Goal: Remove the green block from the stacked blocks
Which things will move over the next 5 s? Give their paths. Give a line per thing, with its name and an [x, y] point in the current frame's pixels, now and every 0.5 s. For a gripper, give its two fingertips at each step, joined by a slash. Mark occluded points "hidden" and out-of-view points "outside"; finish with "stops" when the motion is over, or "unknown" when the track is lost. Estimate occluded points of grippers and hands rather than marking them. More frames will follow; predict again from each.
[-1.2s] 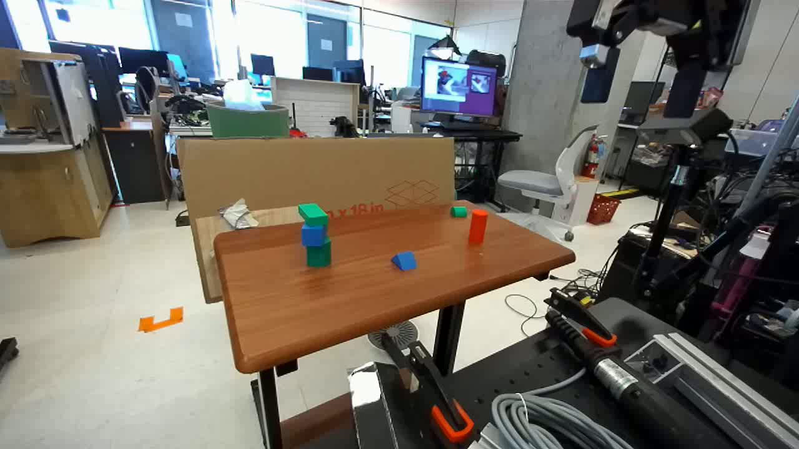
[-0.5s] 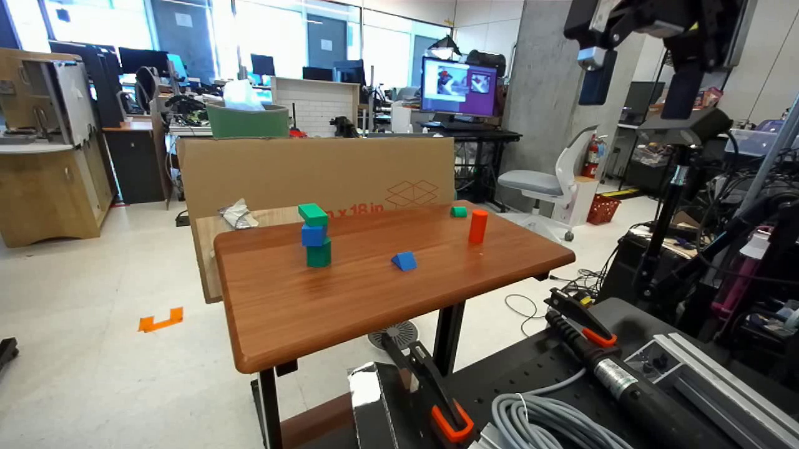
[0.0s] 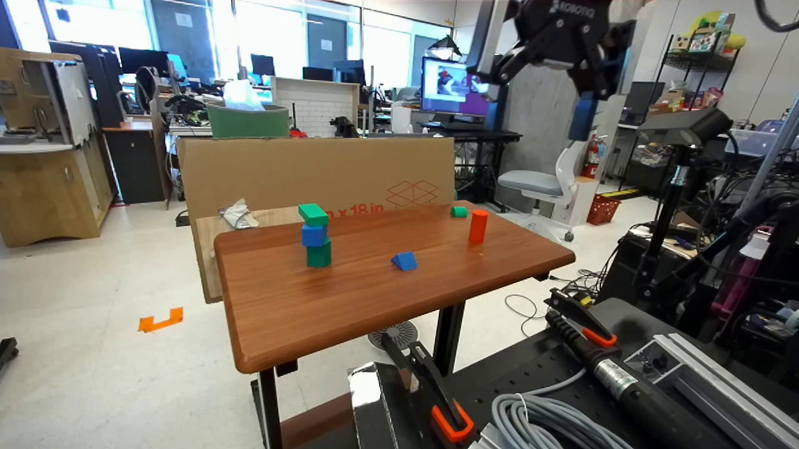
green rectangular block: [313, 215] [313, 215] [313, 215] [313, 215] [313, 215] [313, 215] [317, 214] [320, 213] [329, 196] [341, 175] [388, 161]
robot gripper: [494, 125]/[577, 140] [410, 129]/[486, 139] [334, 137]/[404, 142] [307, 165]/[375, 165] [285, 191]/[349, 186] [286, 204]/[348, 195] [296, 212]/[342, 205] [307, 219]/[335, 215] [318, 203]/[341, 200] [330, 181]/[354, 179] [378, 167]/[401, 165]

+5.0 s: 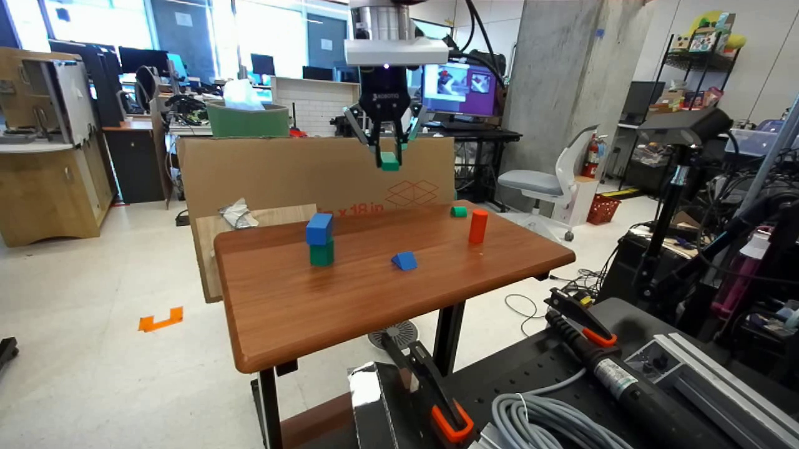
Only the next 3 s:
green rectangular block: [388, 161] [399, 191] [408, 218] [406, 226] stops
robot gripper: [378, 167]/[401, 165] [390, 197]/[410, 194] [399, 224]/[418, 221] [396, 231]/[417, 227] [382, 218]/[419, 212] [353, 157]/[404, 156] [328, 105]/[391, 107]

